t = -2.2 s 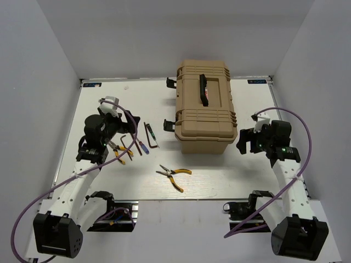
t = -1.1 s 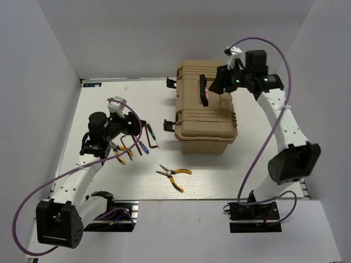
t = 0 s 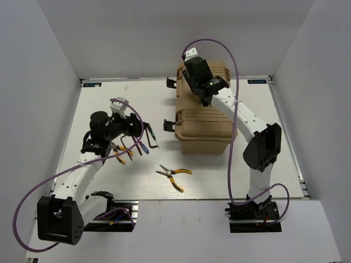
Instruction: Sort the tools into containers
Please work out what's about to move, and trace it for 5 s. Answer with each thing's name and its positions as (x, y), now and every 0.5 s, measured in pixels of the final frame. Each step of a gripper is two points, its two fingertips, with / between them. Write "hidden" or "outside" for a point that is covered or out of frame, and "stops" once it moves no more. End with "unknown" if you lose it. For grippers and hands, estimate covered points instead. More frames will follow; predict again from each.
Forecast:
tan toolbox: (205, 107) (206, 108) (208, 111) (211, 112) (217, 109) (220, 107) (223, 110) (226, 112) (229, 114) (229, 114) (226, 114)
robot's left gripper: (136, 119)/(148, 124) (137, 118)/(148, 124) (146, 117)/(154, 121) (168, 106)/(175, 109) (181, 116)/(191, 121) (187, 120)/(199, 126) (189, 118)/(196, 122) (185, 119)/(192, 121) (182, 121)/(188, 122) (182, 121)/(189, 122) (176, 122)/(184, 123)
robot's right gripper: (198, 83)/(208, 78) (203, 85)/(207, 84) (207, 87)/(210, 85) (222, 84)/(226, 84) (237, 80)/(241, 80) (239, 79)/(243, 80) (256, 83)/(259, 85) (269, 91)/(272, 93) (276, 99)/(280, 100) (277, 99)/(286, 101) (296, 80)/(314, 80)

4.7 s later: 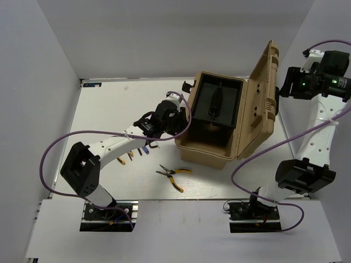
tan toolbox: (227, 113) (225, 114) (224, 115) (225, 114) (225, 113) (224, 112) (222, 107) (222, 103) (223, 100) (223, 98) (223, 97)
robot's left gripper: (179, 123)/(187, 124) (177, 122)/(182, 123) (176, 122)/(182, 123) (177, 120)/(183, 121) (175, 121)/(184, 124) (176, 122)/(182, 124) (175, 124)/(181, 124) (176, 123)/(183, 122) (176, 123)/(183, 122) (178, 121)/(185, 120) (174, 120)/(189, 115)
robot's right gripper: (281, 93)/(294, 94) (295, 80)/(313, 79) (288, 84)/(305, 83) (284, 87)/(303, 85) (283, 87)/(302, 86) (283, 89)/(301, 87) (281, 92)/(299, 91) (280, 95)/(298, 93) (279, 95)/(297, 94) (278, 97)/(296, 95) (270, 101)/(294, 97)

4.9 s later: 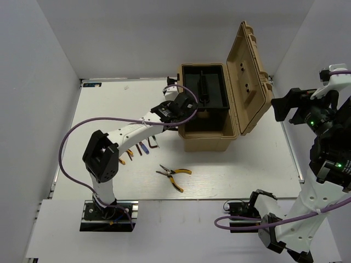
yellow needle-nose pliers: (174, 176) (174, 176) (174, 176) (174, 176) (174, 176) (174, 176) (174, 176) (174, 176) (175, 176) (173, 173) (171, 146)
robot's left gripper: (176, 120)/(191, 115) (164, 109)/(182, 105) (137, 120)/(157, 119) (129, 131)/(149, 129) (138, 141)/(139, 141) (125, 145)/(140, 142) (111, 151)/(126, 147) (106, 154)/(120, 149) (116, 165)/(129, 158) (119, 169)/(132, 162) (115, 165)/(127, 157)
robot's right gripper: (274, 98)/(296, 96) (268, 91)/(268, 91) (266, 55)/(268, 55) (190, 96)/(190, 96) (186, 144)/(188, 140) (186, 177)/(184, 166) (179, 174)/(177, 163) (177, 174)/(175, 165) (176, 172)/(176, 172) (177, 171)/(176, 170) (172, 145)/(172, 143)

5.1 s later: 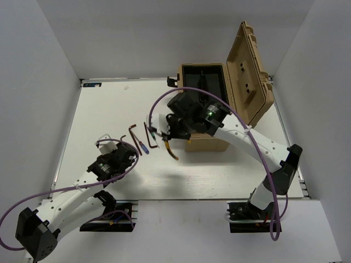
yellow needle-nose pliers: (171, 140) (190, 131) (203, 126) stops
yellow combination pliers: hidden hidden hidden (120, 151) (120, 151) (124, 126) (167, 108) (197, 113) (202, 124) (201, 130) (201, 133)
robot's left gripper: (115, 164)/(127, 156) (116, 159)/(127, 152) (114, 158)/(125, 150) (115, 159)/(122, 153) (118, 158)/(119, 158) (118, 148)/(118, 148) (163, 108)/(163, 108) (195, 113)/(195, 113) (196, 121)/(196, 122) (201, 114)/(201, 114) (137, 120)/(148, 119)
robot's right gripper: (174, 136)/(174, 135) (206, 103)/(206, 102) (207, 120)/(207, 116) (205, 122)/(208, 113) (205, 123)/(208, 115) (208, 126)/(212, 117) (219, 112)/(219, 112) (222, 105)/(222, 105) (224, 101)/(224, 101) (222, 104)/(224, 102) (195, 114)/(195, 114)

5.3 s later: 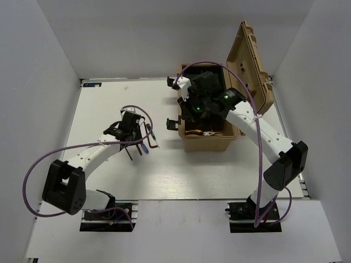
long brown hex key: (135, 139) (135, 139) (135, 139) (134, 132) (154, 108) (191, 83) (196, 84) hidden hidden (191, 91) (191, 91)
robot's left gripper: (132, 140)/(139, 139) (131, 142)/(136, 141) (132, 138)/(134, 138) (131, 140)/(132, 139) (149, 93)/(151, 92) (191, 78)/(192, 78) (193, 81)/(196, 81) (184, 86)/(184, 86) (122, 143)/(137, 137) (111, 141)/(117, 137) (102, 147)/(116, 139)
robot's right gripper: (182, 117)/(183, 117) (183, 119)/(184, 119) (185, 120)/(186, 119) (185, 124)/(192, 117) (197, 112)/(197, 112) (216, 98)/(216, 98) (217, 102)/(217, 102) (206, 111)/(206, 111) (183, 122)/(183, 122) (150, 126)/(151, 125) (148, 141)/(150, 140)

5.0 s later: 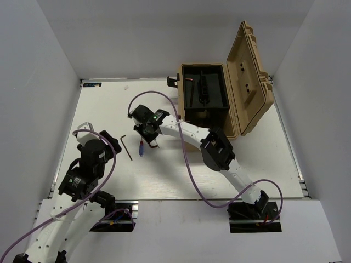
medium brown hex key: (149, 137) (148, 137) (147, 137) (143, 127) (165, 92) (184, 77) (188, 86) (188, 90) (188, 94) stops
thin brown hex key: (126, 147) (126, 147) (126, 147) hidden (126, 147) (126, 147) (126, 147) (126, 147) (125, 147) (128, 139) (151, 88)
green and black screwdriver: (152, 134) (152, 134) (158, 132) stops
robot's left gripper: (102, 147)/(116, 139) (102, 147)/(116, 140) (104, 151)/(118, 143) (119, 165)/(130, 156) (122, 156)/(132, 148) (119, 154)/(129, 147) (119, 153)/(128, 146) (121, 151)/(128, 146) (123, 148)/(125, 147) (122, 146)/(122, 146) (151, 88)/(151, 88)
robot's right gripper: (148, 141)/(150, 140) (148, 140)/(150, 138) (149, 139)/(149, 139) (150, 139)/(150, 139) (159, 96)/(159, 96) (199, 83)/(199, 83) (189, 92)/(194, 91) (187, 93)/(192, 93) (188, 91)/(194, 89) (188, 93)/(198, 89) (200, 88)/(200, 88)

